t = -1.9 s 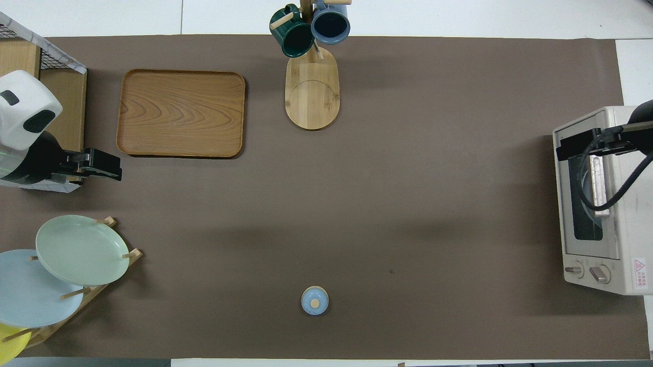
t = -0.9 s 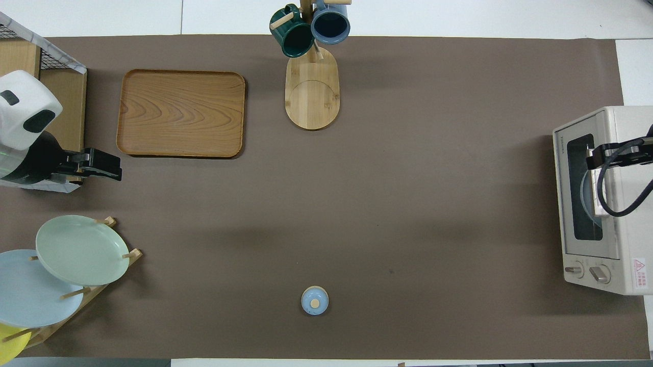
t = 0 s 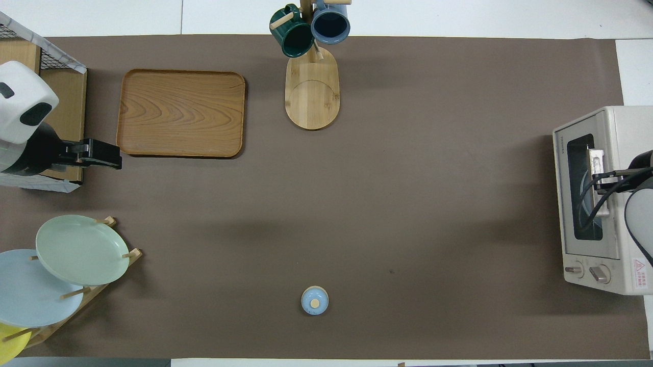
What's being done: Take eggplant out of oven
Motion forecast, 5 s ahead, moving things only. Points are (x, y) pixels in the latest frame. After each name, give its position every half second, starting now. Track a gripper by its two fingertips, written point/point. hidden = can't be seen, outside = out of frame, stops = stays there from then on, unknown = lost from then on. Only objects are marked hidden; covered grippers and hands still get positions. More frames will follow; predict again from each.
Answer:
light blue plate: (613, 193) (613, 193) (613, 193) (613, 193) (613, 193) (613, 193) hidden hidden hidden hidden (539, 189)
oven door with glass window: (586, 187) (586, 187) (583, 187) (579, 187) (576, 187) (576, 187) (532, 191) stops
robot's right gripper: (607, 188)/(606, 188) (607, 191)/(607, 191) (590, 190)/(590, 190) (590, 190)/(590, 190) (590, 190)/(590, 190) (588, 190)/(588, 190) (502, 179)/(502, 179) (500, 173)/(499, 173) (510, 171)/(499, 171) (521, 183)/(509, 183) (524, 187)/(512, 187)

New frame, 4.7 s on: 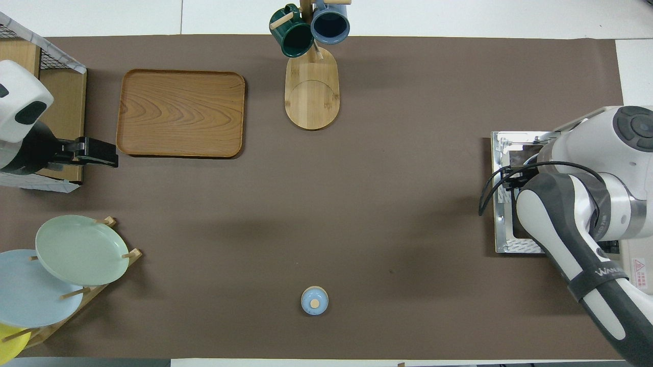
robot's right gripper: (522, 186)/(510, 186) (524, 187)/(512, 186) (516, 182)/(505, 182) (512, 180)/(502, 180) (510, 181)/(501, 181) (508, 183)/(500, 182) (506, 183)/(504, 183) (498, 181)/(496, 181) (473, 175)/(472, 175) (439, 177)/(438, 177) (436, 185)/(435, 185)

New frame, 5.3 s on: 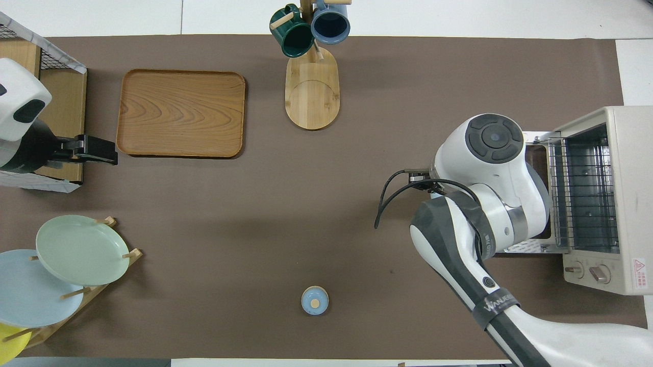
dark purple eggplant: hidden (448, 231) (427, 235) (401, 231) (366, 240) (351, 239) stops
light blue plate: hidden hidden (388, 218) (369, 213) (336, 221) (329, 222) stops
robot's left gripper: (110, 157)/(58, 160) (110, 157)/(58, 160) (110, 156)/(58, 160) (110, 155)/(57, 159) (110, 155)/(57, 159) (111, 154)/(59, 158) (115, 155)/(63, 159) (178, 170)/(129, 170) (296, 195)/(252, 196) (358, 224)/(320, 224) (366, 229)/(329, 227)
robot's right gripper: (424, 197)/(423, 197) (390, 204)/(389, 204) (360, 210)/(359, 210) (327, 208)/(326, 208) (297, 220)/(296, 220) (296, 213)/(292, 212) (336, 204)/(323, 200) (426, 205)/(426, 205) (484, 202)/(484, 202) (492, 201)/(492, 201) (500, 199)/(500, 199)

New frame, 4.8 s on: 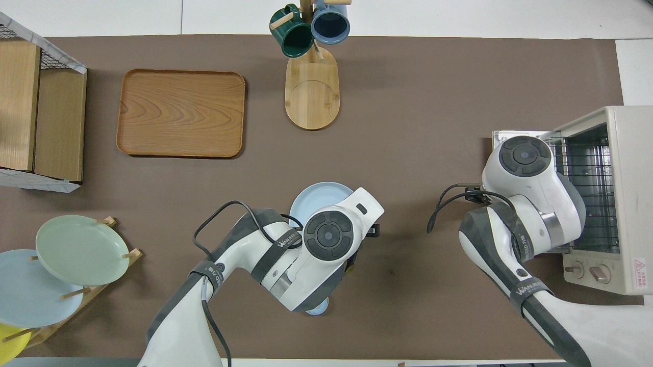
dark purple eggplant: (352, 238) hidden hidden hidden (247, 165) (203, 144) (182, 129) (179, 122) (178, 116) stops
oven door with glass window: (527, 192) (548, 190) (568, 188) (586, 187) stops
robot's left gripper: (364, 226)/(327, 225) (367, 231)/(332, 229) (361, 230)/(339, 229) (354, 227)/(342, 227) (299, 181)/(287, 184) (191, 123)/(179, 127) (174, 101)/(163, 104) (179, 94)/(151, 101) (129, 100)/(85, 111) (92, 155)/(37, 166) (95, 174)/(42, 183)
robot's right gripper: (494, 201)/(493, 201) (540, 195)/(540, 195) (608, 196)/(608, 196) (622, 183)/(616, 183) (638, 179)/(586, 184) (633, 178)/(575, 185) (640, 177)/(583, 182) (644, 176)/(586, 180) outside/(607, 180) outside/(598, 181) outside/(599, 181)

